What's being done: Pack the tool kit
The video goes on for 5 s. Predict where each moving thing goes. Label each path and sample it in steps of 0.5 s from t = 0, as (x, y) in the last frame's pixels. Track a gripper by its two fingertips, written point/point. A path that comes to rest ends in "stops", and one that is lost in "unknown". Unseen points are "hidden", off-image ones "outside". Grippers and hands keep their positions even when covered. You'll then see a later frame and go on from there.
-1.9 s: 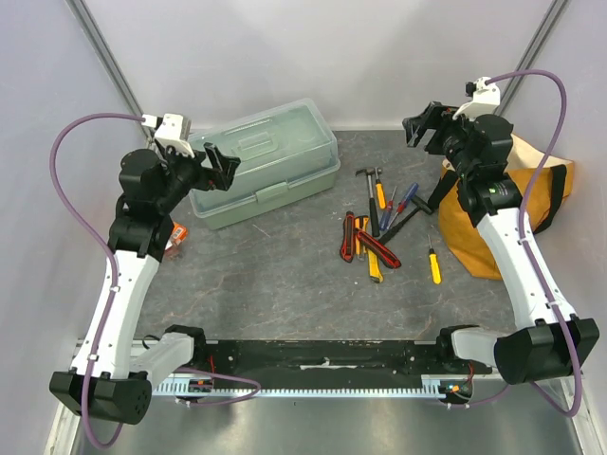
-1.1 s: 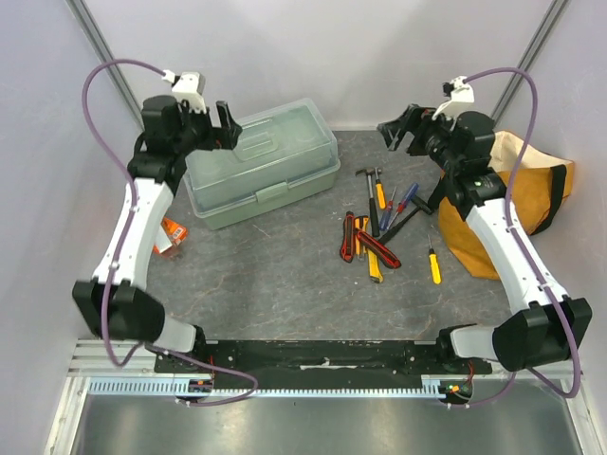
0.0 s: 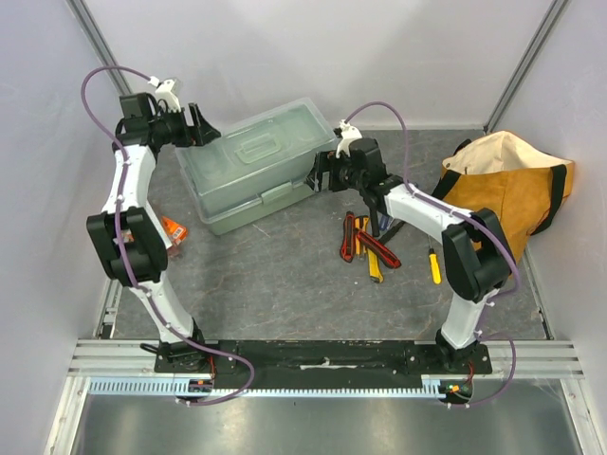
green plastic toolbox with clear lid: (262, 165) (264, 172) (260, 174) stops
robot's left gripper: (202, 135)/(220, 135) (207, 167)/(224, 166) (196, 165)/(219, 158) (220, 167)/(233, 158) (226, 179)/(238, 171) (226, 182)/(238, 174) (223, 184)/(236, 174) (224, 182)/(236, 173) (225, 180)/(238, 171) (227, 177)/(241, 168) (227, 175)/(242, 166)
robot's right gripper: (305, 181)/(328, 177) (300, 176)/(320, 177) (304, 166)/(325, 169) (304, 158)/(321, 165) (310, 163)/(318, 178) (304, 161)/(303, 178) (299, 175)/(300, 191) stops

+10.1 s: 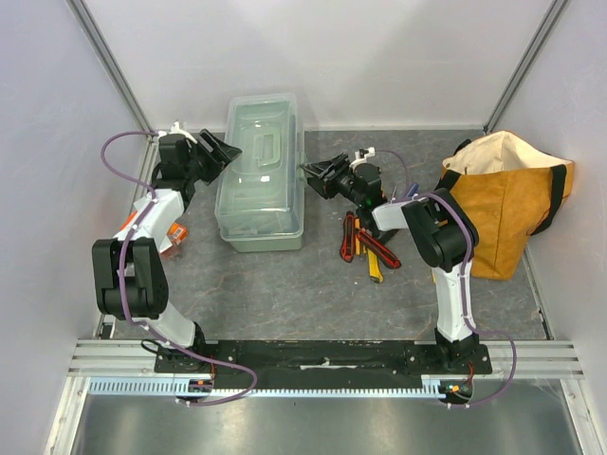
robot's right gripper: (301, 169)/(304, 179) (303, 171)/(306, 182) (299, 163)/(306, 172) (301, 166)/(313, 179) (298, 162)/(299, 180) (296, 162)/(296, 178) (292, 172)/(294, 181) (290, 172)/(295, 181) (292, 171)/(297, 180) (299, 173)/(300, 184) (309, 183)/(310, 200)

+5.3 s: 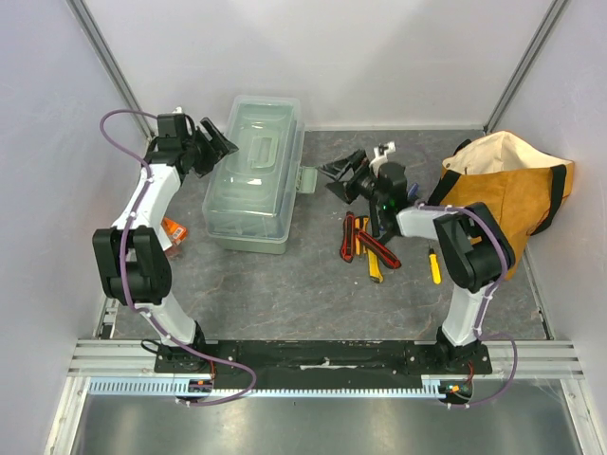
green plastic toolbox with clear lid: (254, 174) (256, 174) (275, 174) (275, 174) (278, 173) stops
robot's left gripper: (218, 164)/(236, 149) (218, 161)/(235, 151) (254, 153)/(272, 146) (286, 156)/(304, 150) (291, 152)/(307, 143) (296, 150)/(304, 141) (296, 151)/(302, 143) (296, 152)/(302, 144) (297, 153)/(303, 144) (297, 153)/(312, 146) (300, 156)/(311, 151)
robot's right gripper: (317, 169)/(325, 185) (319, 167)/(337, 176) (317, 175)/(335, 182) (316, 185)/(333, 189) (317, 190)/(335, 193) (319, 182)/(338, 186) (306, 132)/(319, 137) (294, 131)/(304, 138) (296, 134)/(309, 139) (311, 135)/(327, 140) (311, 138)/(329, 144)

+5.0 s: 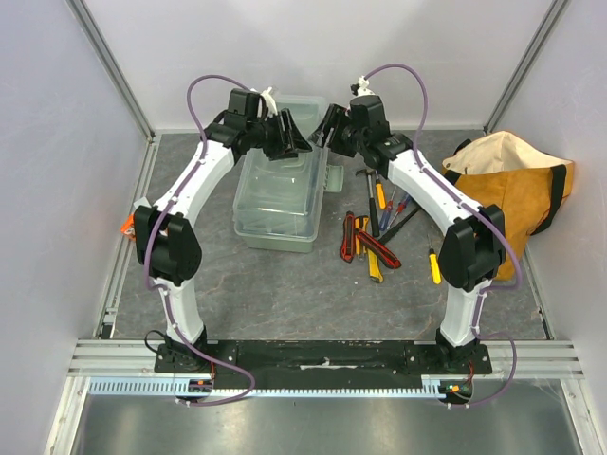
robot's left gripper: (299, 155)/(312, 150) (303, 158)/(309, 153) (310, 153)/(313, 146) (309, 155)/(313, 148) (300, 148)/(306, 142) (290, 152)/(303, 151) (287, 159)/(303, 160) (281, 158)/(298, 159) (278, 163)/(296, 164) (277, 166)/(295, 167) (279, 166)/(290, 167)
robot's right gripper: (311, 138)/(329, 144) (307, 128)/(323, 133) (303, 134)/(318, 139) (301, 138)/(315, 143) (298, 142)/(307, 145) (301, 144)/(301, 144) (301, 144)/(301, 144) (301, 145)/(301, 145) (300, 144)/(300, 144) (298, 142)/(298, 142) (300, 139)/(300, 139)

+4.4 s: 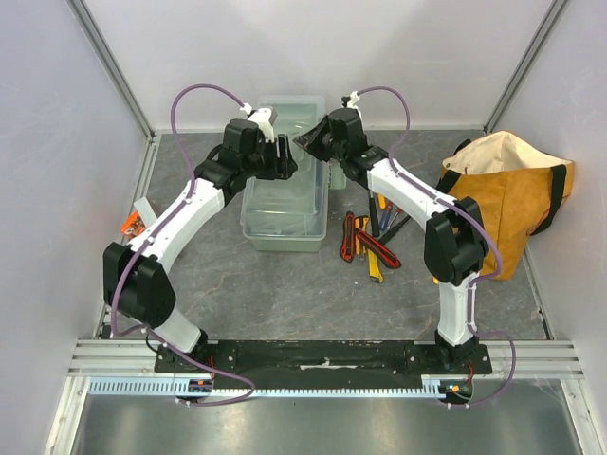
green plastic toolbox with clear lid: (286, 173) (286, 173) (287, 172) (288, 171) (288, 171) (288, 171) (288, 171) (286, 170) (282, 169) (275, 172) (270, 170)
robot's left gripper: (276, 165)/(296, 166) (280, 167)/(291, 167) (267, 163)/(283, 163) (268, 157)/(286, 157) (284, 152)/(303, 153) (299, 131)/(323, 137) (295, 139)/(310, 144) (295, 139)/(298, 140) (284, 133)/(284, 133) (269, 135)/(269, 135) (252, 131)/(252, 131)
robot's right gripper: (298, 143)/(298, 143) (300, 139)/(300, 139) (301, 136)/(301, 136) (300, 123)/(311, 131) (298, 122)/(312, 132) (334, 141)/(349, 154) (342, 151)/(357, 164) stops

